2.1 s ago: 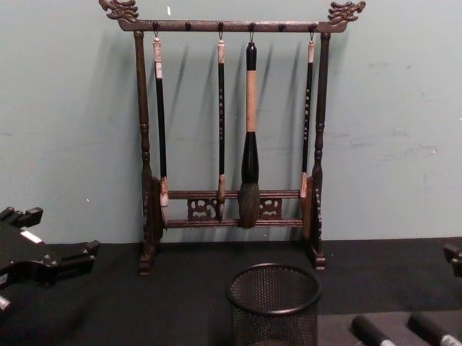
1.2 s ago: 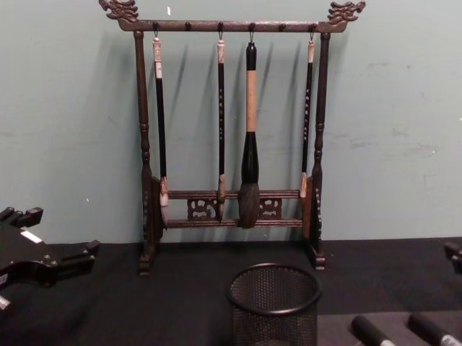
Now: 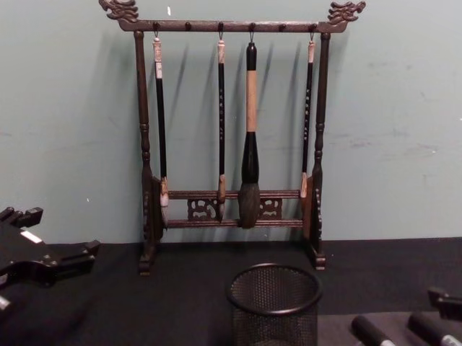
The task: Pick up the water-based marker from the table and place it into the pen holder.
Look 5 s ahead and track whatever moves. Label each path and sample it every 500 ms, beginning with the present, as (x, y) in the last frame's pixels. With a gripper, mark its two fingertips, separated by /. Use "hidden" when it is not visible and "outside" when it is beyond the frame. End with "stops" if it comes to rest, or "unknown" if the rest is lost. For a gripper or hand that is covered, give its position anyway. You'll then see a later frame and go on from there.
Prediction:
black-capped marker with grey barrel: (453, 344) (453, 344) (453, 344) (453, 344) (453, 344) (452, 344) (451, 344) (451, 344) (448, 315) (418, 248) (357, 190)
right gripper: (432, 296)/(461, 281) (421, 322)/(461, 306) (416, 334)/(461, 319) (414, 342)/(461, 325) (413, 344)/(461, 327) (421, 342)/(457, 328) (430, 339)/(451, 329) (434, 338)/(448, 329) (429, 305)/(444, 296) (397, 229)/(412, 221) (335, 164)/(350, 158)

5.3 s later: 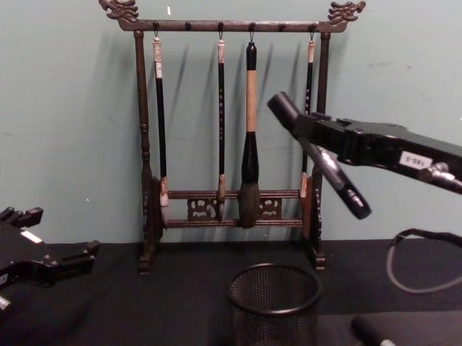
black-capped marker with grey barrel: (320, 155) (285, 177) (253, 199) (237, 212) (236, 212) (290, 280) (301, 307) (257, 309) (255, 303) (265, 316) (263, 314)
right gripper: (298, 125)/(313, 120) (262, 147)/(278, 141) (232, 170)/(247, 165) (217, 184)/(232, 180) (217, 183)/(232, 179) (210, 184)/(235, 178) (201, 186)/(244, 177) (198, 187)/(247, 177) (206, 185)/(255, 175) (245, 182)/(297, 171) (309, 214)/(363, 201)

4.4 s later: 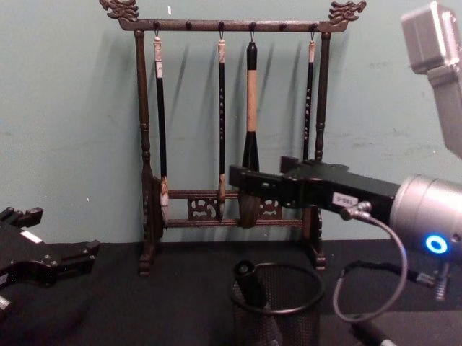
right gripper: (232, 176)/(284, 165) (296, 208)/(349, 195) (352, 247)/(409, 231) (352, 293)/(409, 274) (352, 333)/(408, 311) (350, 343)/(405, 323) (349, 345)/(405, 328) (349, 345)/(405, 329) (355, 345)/(398, 332) (364, 344)/(389, 334) (369, 328)/(386, 321)

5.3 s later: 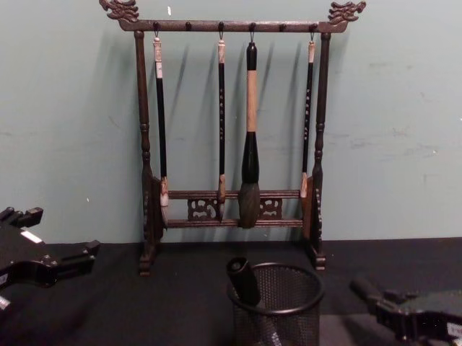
black-capped marker with grey barrel: (395, 322) (370, 269) (345, 221) (306, 221) (270, 222) (261, 234) (261, 282) (263, 298) (263, 303) stops
right gripper: (370, 305)/(387, 297) (343, 250)/(360, 242) (316, 199)/(332, 191) (277, 199)/(293, 192) (240, 200)/(256, 193) (231, 210)/(247, 202) (227, 211)/(250, 202) (217, 214)/(262, 200) (257, 209)/(312, 191) (318, 233)/(378, 216) (352, 260)/(414, 247)

